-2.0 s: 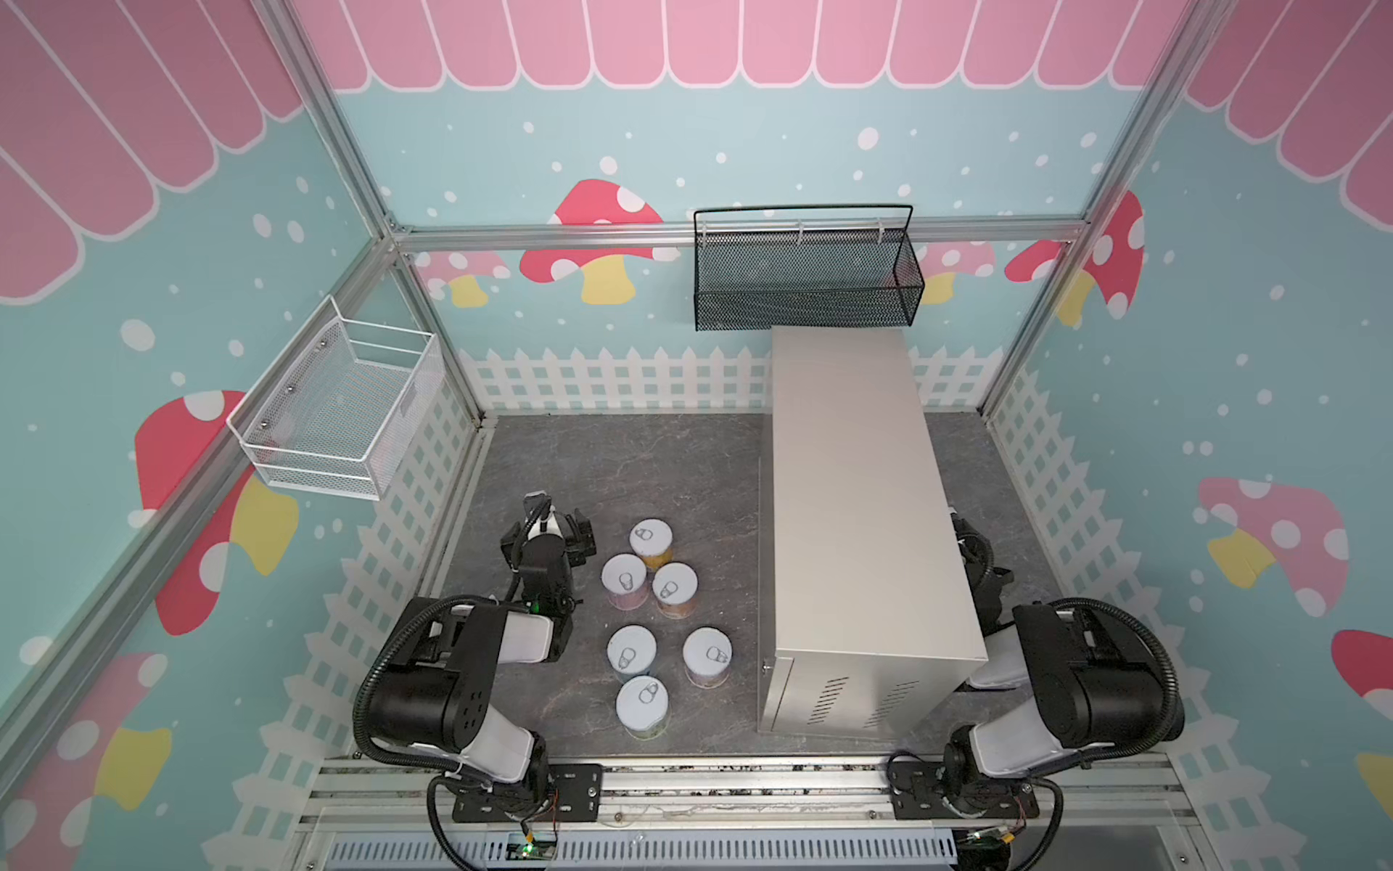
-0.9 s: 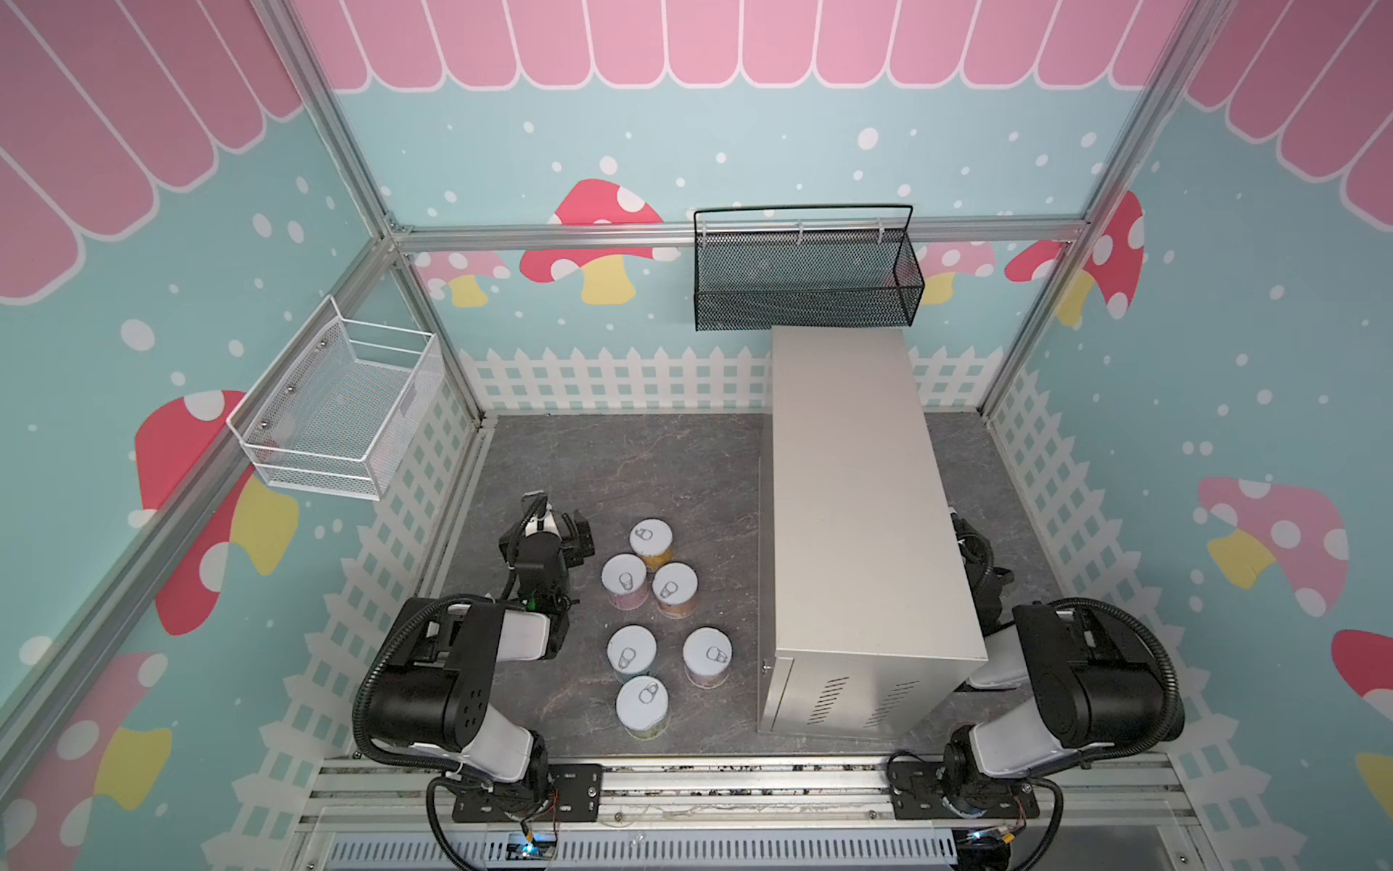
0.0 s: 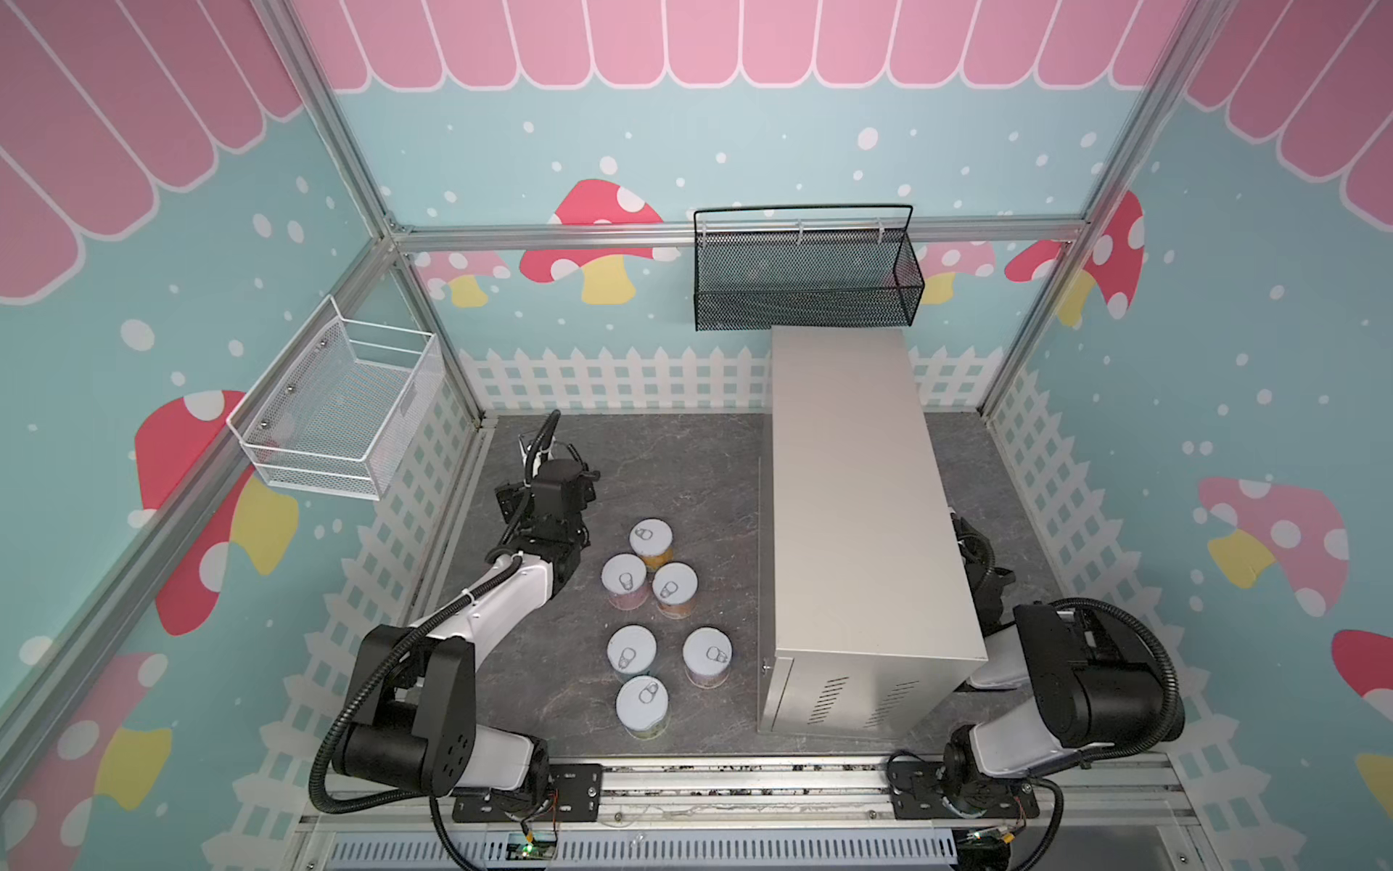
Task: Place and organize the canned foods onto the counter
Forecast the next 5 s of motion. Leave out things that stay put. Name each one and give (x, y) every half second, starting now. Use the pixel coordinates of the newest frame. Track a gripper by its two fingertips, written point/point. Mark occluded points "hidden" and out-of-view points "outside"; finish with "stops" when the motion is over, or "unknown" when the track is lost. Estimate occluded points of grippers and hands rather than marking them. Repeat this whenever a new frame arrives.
yellow can: (651, 544) (651, 544) (651, 544) (651, 544) (651, 544) (651, 544) (651, 544) (651, 544) (650, 540) (652, 516) (667, 500)
robot's left gripper: (510, 481)/(567, 464) (536, 504)/(595, 484) (580, 527)/(638, 517) (610, 524)/(665, 517) (627, 528)/(681, 526) (628, 530)/(681, 530) (627, 532)/(676, 531) (630, 536)/(675, 534) (633, 539)/(670, 538) (629, 495)/(670, 498) (641, 480)/(680, 491)
robot's right gripper: (900, 525)/(958, 522) (902, 525)/(960, 523) (949, 454)/(1012, 468) (1004, 394)/(1085, 409) (903, 384)/(967, 355) (759, 473)/(800, 418) (737, 493)/(778, 436) (736, 492)/(778, 435) (736, 497)/(778, 439) (744, 500)/(787, 441) (732, 522)/(764, 450)

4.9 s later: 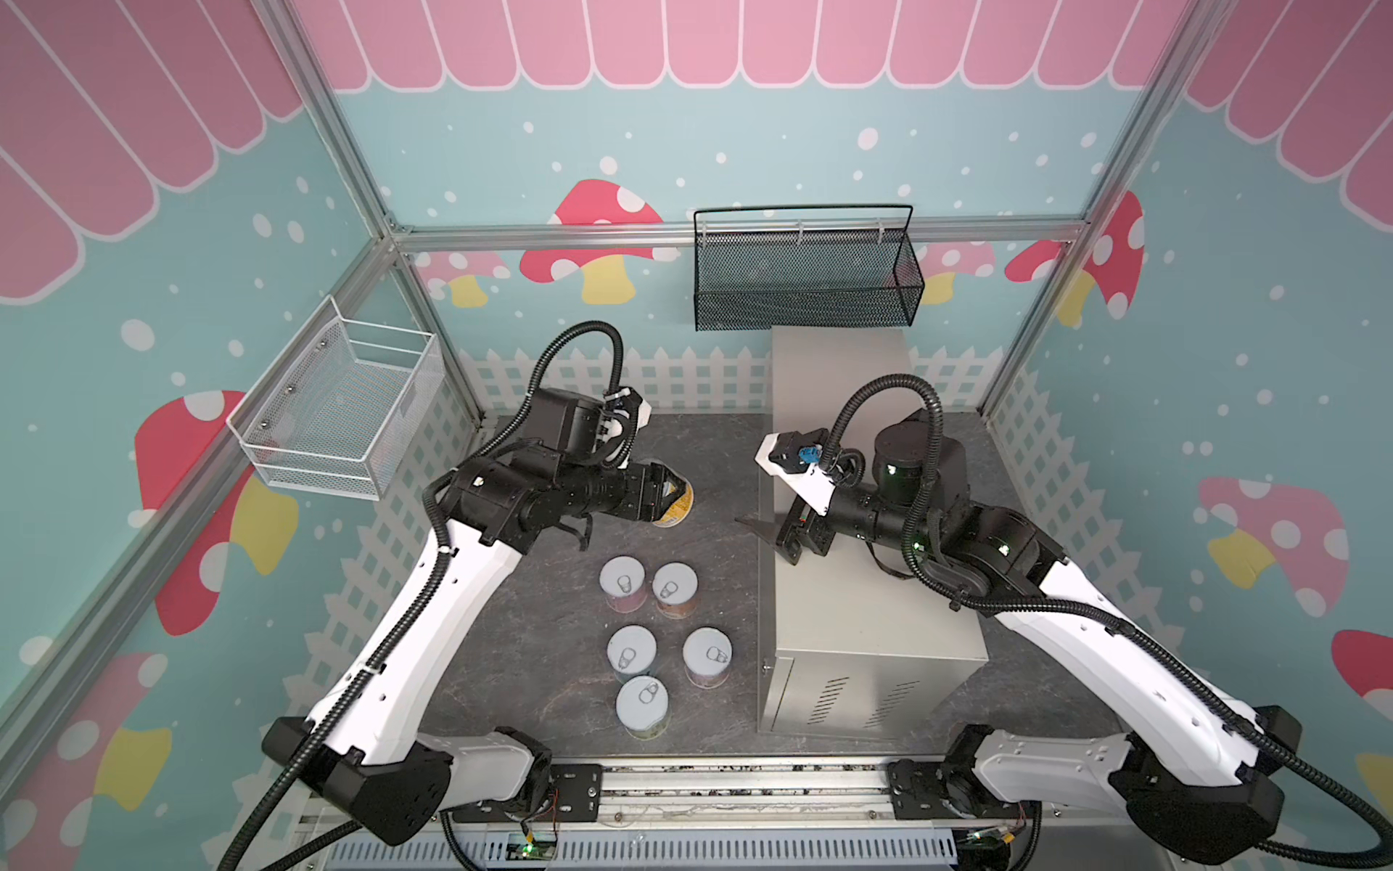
yellow can: (666, 499) (670, 507) (670, 512) (670, 507) (673, 501) (698, 481) (782, 423) (853, 379) (838, 378) stops
robot's left gripper: (638, 478)/(679, 487) (649, 489)/(685, 504) (650, 492)/(684, 510) (653, 490)/(686, 508) (646, 475)/(692, 499) (596, 451)/(645, 457) (594, 467)/(643, 474) (634, 480)/(676, 499) (700, 469)/(731, 505) (702, 475)/(733, 516) (694, 482)/(727, 525)
robot's right gripper: (739, 519)/(773, 450) (683, 561)/(702, 482) (660, 551)/(680, 478) (660, 541)/(676, 483) (662, 532)/(680, 476) (672, 511)/(698, 461) (768, 414)/(808, 380) (832, 395)/(871, 371) (818, 397)/(852, 369) (809, 397)/(845, 364) (814, 384)/(847, 359)

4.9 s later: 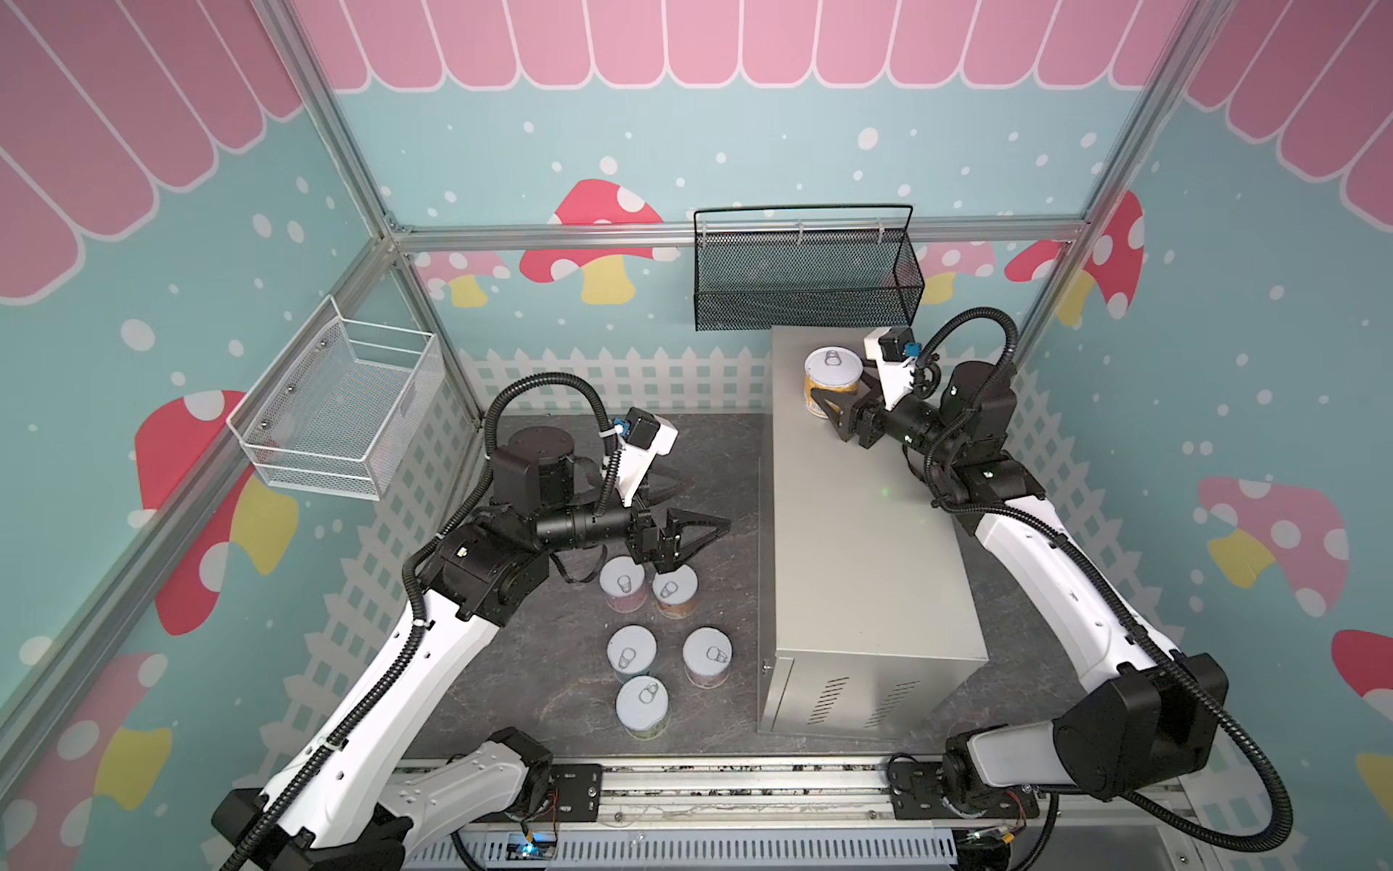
yellow can: (831, 381) (821, 354) (813, 336) stops
robot's left gripper: (695, 483)/(728, 525) (689, 480)/(723, 523) (686, 478)/(721, 522) (684, 477)/(721, 520) (682, 474)/(722, 513) (645, 510)/(698, 525) (598, 550)/(655, 537) (587, 574)/(642, 552) (593, 582)/(646, 562) (599, 585)/(647, 568) (593, 579)/(635, 561)
robot's right gripper: (815, 389)/(848, 363) (802, 355)/(835, 333) (794, 340)/(829, 318) (792, 336)/(829, 313) (810, 353)/(859, 327) (843, 393)/(897, 361) (777, 473)/(820, 423) (773, 494)/(815, 440) (743, 528)/(776, 465) (697, 554)/(727, 484) (694, 556)/(725, 486)

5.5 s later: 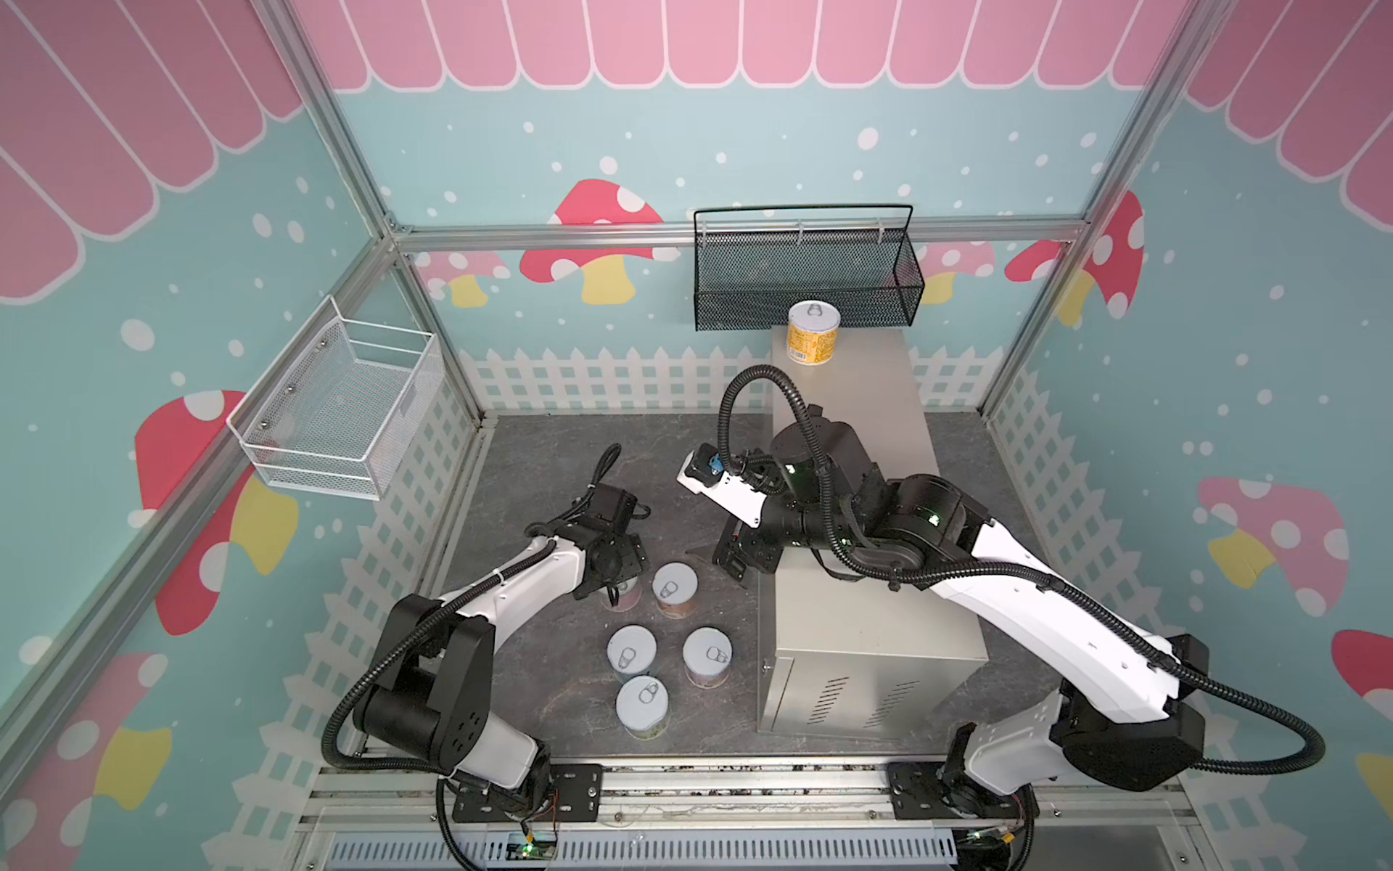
pink can: (625, 581) (625, 581) (625, 581) (614, 559) (600, 533) (589, 514) (597, 514) (605, 510) (607, 507) stops
robot's left gripper: (592, 580)/(637, 561) (596, 582)/(640, 564) (598, 581)/(637, 566) (590, 556)/(629, 542) (571, 518)/(613, 505) (560, 504)/(602, 493) (565, 502)/(606, 493) (579, 502)/(616, 495) (590, 501)/(624, 495) (590, 500)/(624, 492) (583, 490)/(627, 476)
robot's right gripper: (691, 552)/(722, 482) (689, 553)/(720, 483) (689, 552)/(719, 482) (684, 549)/(714, 478) (675, 548)/(702, 474) (639, 567)/(657, 493) (613, 558)/(633, 488) (605, 539)/(629, 471) (601, 541)/(619, 481) (602, 539)/(617, 485) (606, 529)/(622, 477)

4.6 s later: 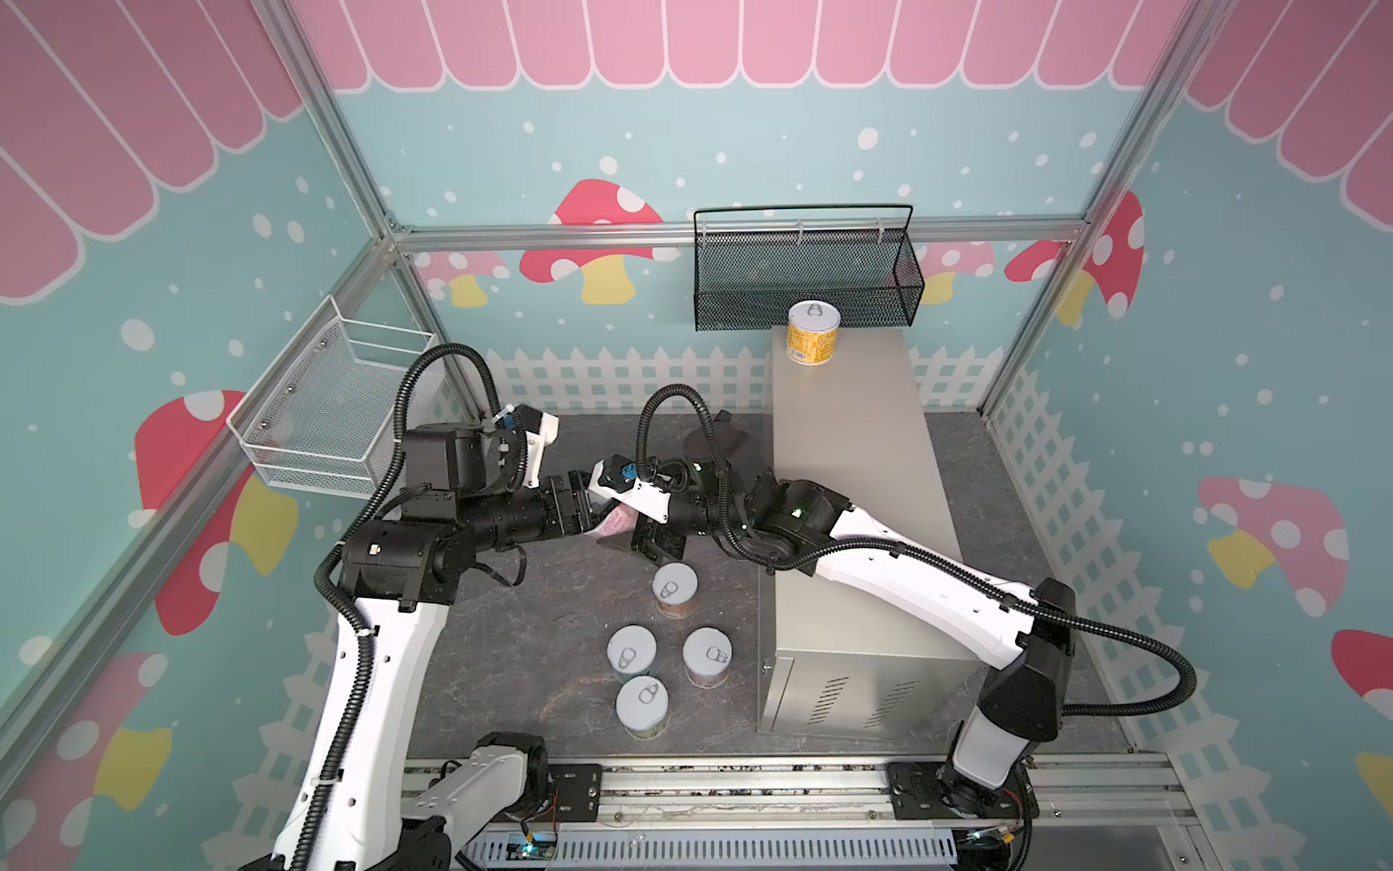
pink can: (609, 505) (612, 495) (636, 464) (747, 408) (851, 391) (876, 396) (878, 392) (878, 393) (877, 398) (875, 404) (866, 372)
robot's left gripper: (590, 499)/(624, 491) (581, 488)/(625, 473) (548, 481)/(595, 464) (593, 495)/(636, 492) (685, 512)/(728, 549) (715, 494)/(755, 546) (736, 456)/(776, 511) (726, 471)/(767, 525) (715, 471)/(757, 527) stops
robot's right gripper: (602, 538)/(617, 485) (606, 528)/(623, 476) (618, 514)/(640, 466) (728, 421)/(768, 381) (835, 412)/(882, 382) (854, 415)/(898, 392) (859, 402)/(902, 379) (850, 415)/(893, 391) (850, 415)/(896, 389) (860, 411)/(906, 384) (856, 378)/(900, 359)

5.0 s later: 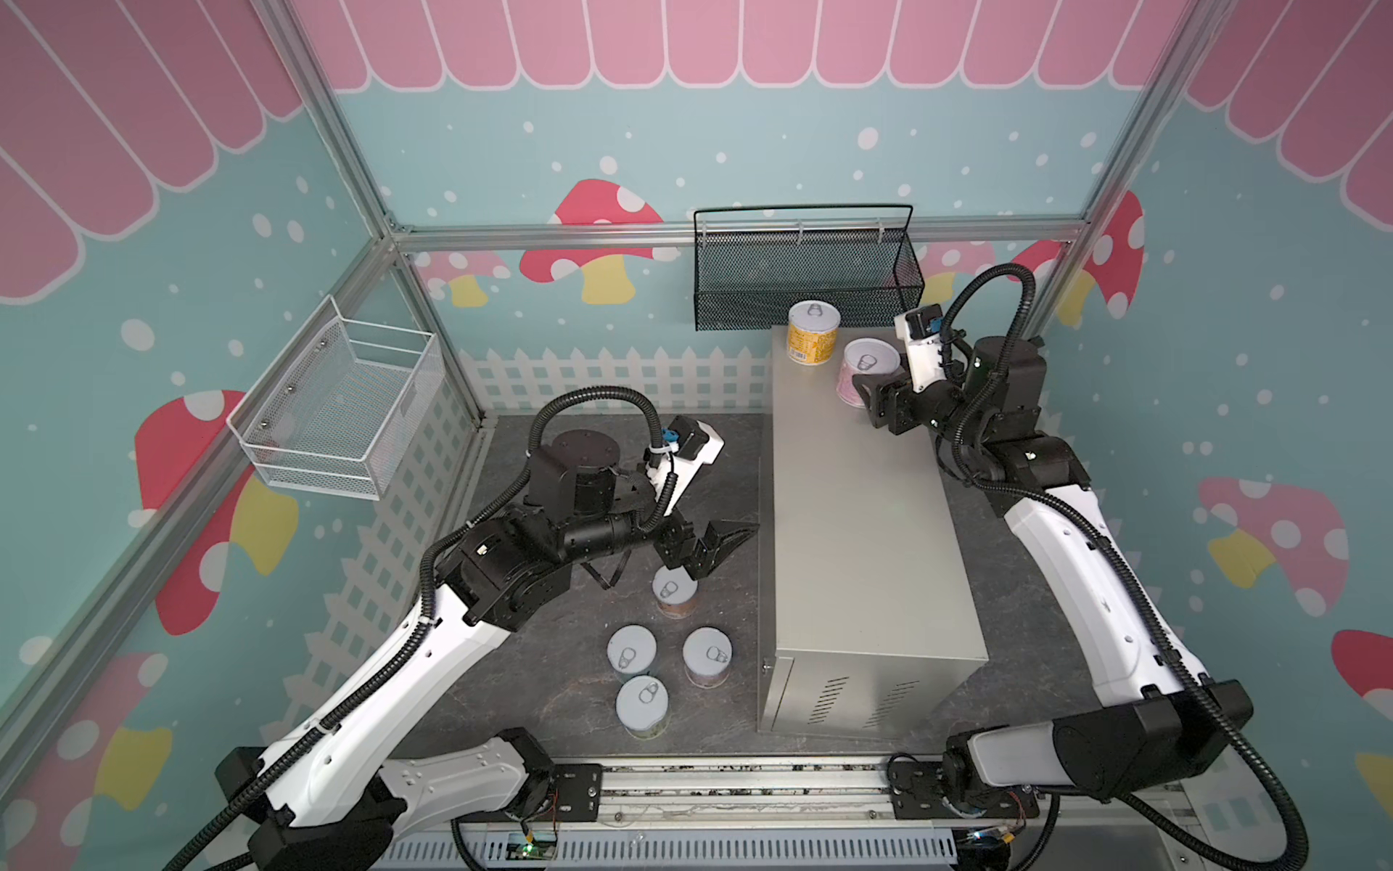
pink can: (866, 372) (879, 351) (884, 340) stops
robot's left gripper: (713, 472)/(756, 528) (711, 476)/(754, 531) (714, 477)/(756, 533) (716, 477)/(756, 535) (713, 473)/(753, 531) (708, 465)/(748, 519) (694, 459)/(742, 500) (646, 494)/(706, 502) (632, 547)/(687, 540) (646, 574)/(701, 569) (643, 583)/(698, 581)
robot's right gripper: (856, 378)/(900, 359) (863, 365)/(907, 351) (872, 344)/(915, 332) (866, 342)/(907, 330) (863, 339)/(904, 327) (863, 339)/(903, 327) (866, 358)/(924, 343) (826, 406)/(880, 369) (718, 484)/(758, 425) (702, 552)/(736, 482) (725, 585)/(755, 511)

